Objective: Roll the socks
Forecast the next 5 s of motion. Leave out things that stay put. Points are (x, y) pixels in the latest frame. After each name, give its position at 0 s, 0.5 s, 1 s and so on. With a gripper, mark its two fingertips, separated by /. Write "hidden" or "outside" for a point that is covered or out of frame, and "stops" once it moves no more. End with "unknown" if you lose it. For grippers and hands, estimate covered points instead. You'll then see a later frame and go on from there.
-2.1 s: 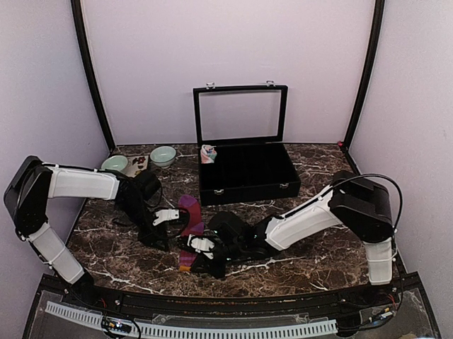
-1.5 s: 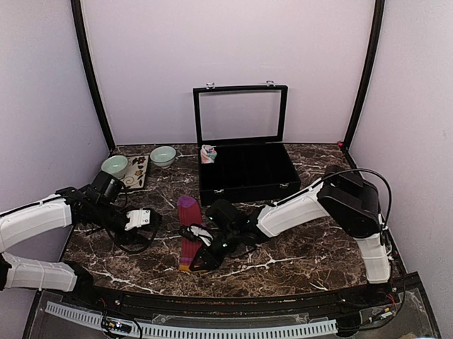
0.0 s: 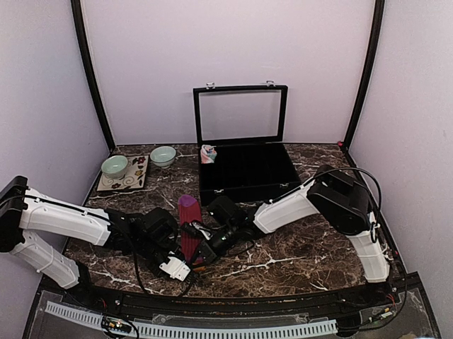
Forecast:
robot's left gripper: (187, 265)/(181, 273) (189, 260)/(183, 269) (186, 265)/(184, 268) (183, 263)/(182, 265) (186, 263)/(185, 265) (186, 263)/(185, 265) (186, 259)/(186, 260) (184, 259)/(183, 259) (183, 259)/(183, 260) (183, 259)/(183, 259) (182, 256)/(181, 257)
robot's right gripper: (194, 268)/(194, 268) (194, 268)/(194, 268) (194, 267)/(194, 267) (197, 261)/(202, 259) (241, 244)/(262, 233) (258, 221)/(281, 212) (219, 265)/(228, 240) (192, 274)/(192, 254) (189, 272)/(188, 256) (191, 267)/(192, 256) (189, 256)/(189, 255)

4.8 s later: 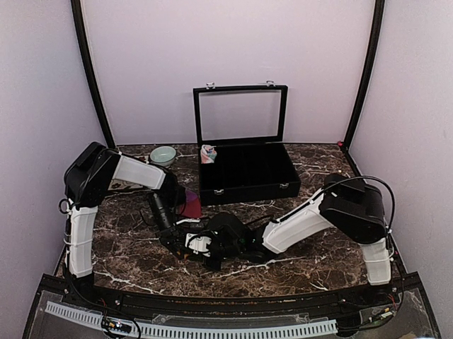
maroon and purple socks: (193, 225) (192, 223) (192, 223) (193, 222) (193, 222) (193, 222) (195, 222) (198, 224) (198, 229) (197, 235) (197, 235)
robot's left gripper: (182, 257)/(182, 258) (176, 245)/(175, 250) (153, 243)/(151, 252) (175, 255)/(171, 263) (186, 249)/(182, 257) (189, 249)/(185, 255) (191, 253)/(190, 254) (195, 256)/(194, 257) (195, 260)/(194, 261) (188, 270)/(187, 271) (188, 270)/(188, 271)
robot's right gripper: (189, 257)/(189, 254) (193, 260)/(193, 260) (194, 259)/(194, 259) (196, 258)/(196, 258) (196, 257)/(196, 257) (196, 256)/(196, 256) (197, 256)/(202, 254) (215, 254)/(229, 246) (262, 230)/(285, 222) (227, 278)/(234, 254) (195, 281)/(195, 268)

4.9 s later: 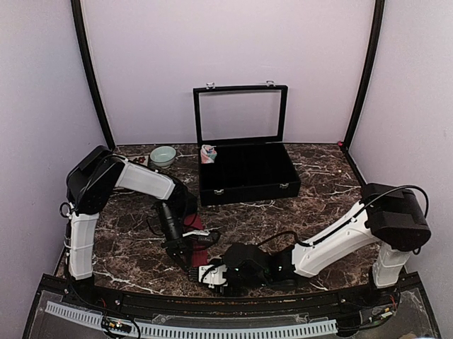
robot's left gripper: (188, 270)/(188, 270) (188, 270)/(188, 271) (188, 270)/(188, 270) (181, 254)/(179, 260) (159, 192)/(164, 222) (164, 243)/(159, 263) (190, 255)/(181, 275) (195, 256)/(188, 271) (192, 263)/(189, 268) (193, 260)/(189, 269) (187, 264)/(187, 265)
robot's right gripper: (202, 283)/(202, 269) (194, 279)/(195, 267) (195, 272)/(196, 267) (195, 271)/(195, 270) (194, 268)/(194, 267) (197, 265)/(197, 265) (199, 261)/(200, 261) (198, 260)/(198, 260) (196, 260)/(196, 260) (196, 259)/(197, 259) (196, 258)/(200, 258)

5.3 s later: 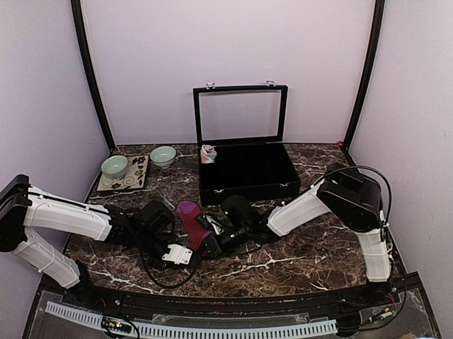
maroon and purple socks: (195, 232) (195, 232) (195, 232) (195, 232) (196, 231) (197, 230) (199, 229) (201, 229) (202, 231) (200, 239) (200, 240)
robot's left gripper: (186, 258)/(183, 267) (185, 257)/(181, 267) (185, 256)/(180, 269) (188, 250)/(183, 262) (190, 256)/(188, 262) (190, 258)/(189, 260) (192, 260)/(191, 261) (199, 258)/(198, 258) (199, 262)/(199, 262) (192, 273)/(191, 273) (192, 273)/(192, 273)
robot's right gripper: (196, 258)/(200, 258) (198, 258)/(199, 258) (198, 258)/(199, 258) (198, 258)/(199, 258) (198, 258)/(199, 258) (199, 258)/(200, 257) (199, 250)/(217, 244) (256, 220)/(282, 214) (229, 267)/(244, 241) (204, 283)/(206, 263) (195, 288)/(196, 271)

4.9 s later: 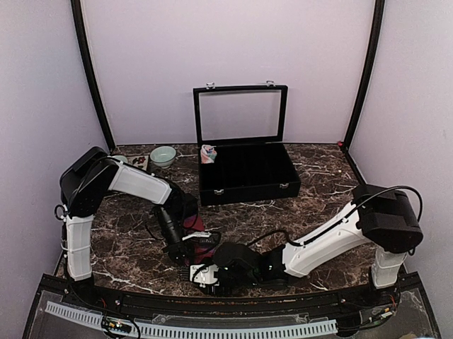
robot's left gripper: (192, 273)/(192, 273) (191, 273)/(191, 274) (190, 269)/(184, 276) (160, 237)/(161, 259) (170, 250)/(161, 270) (187, 257)/(181, 269) (195, 256)/(191, 265) (195, 260)/(195, 261) (199, 249)/(196, 265) (195, 248)/(192, 261) (195, 256)/(193, 264)
robot's right gripper: (195, 286)/(195, 268) (194, 283)/(194, 270) (193, 273)/(194, 272) (193, 271)/(194, 270) (198, 265)/(199, 265) (201, 263)/(201, 262) (201, 262)/(201, 262) stops

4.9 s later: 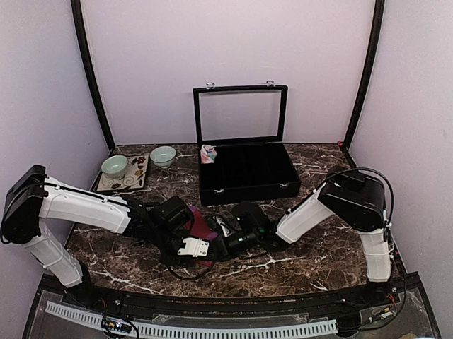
maroon and purple socks: (202, 235) (203, 234) (206, 248) (206, 248) (207, 248) (208, 248) (209, 248) (210, 248) (208, 248) (204, 246) (195, 246)
robot's left gripper: (194, 256)/(192, 265) (197, 259)/(196, 261) (203, 269)/(203, 270) (202, 270)/(202, 271) (203, 271)/(203, 272) (202, 272)/(202, 273) (202, 272)/(202, 273) (202, 272)/(202, 273) (202, 270)/(200, 275) (178, 249)/(175, 264) (162, 233)/(159, 256)
robot's right gripper: (202, 259)/(203, 259) (201, 257)/(205, 256) (214, 250)/(232, 244) (248, 255)/(275, 243) (232, 281)/(244, 258) (205, 289)/(208, 274) (202, 279)/(205, 266) (207, 279)/(211, 267) (207, 276)/(210, 268) (208, 272)/(209, 269) (202, 275)/(203, 273)

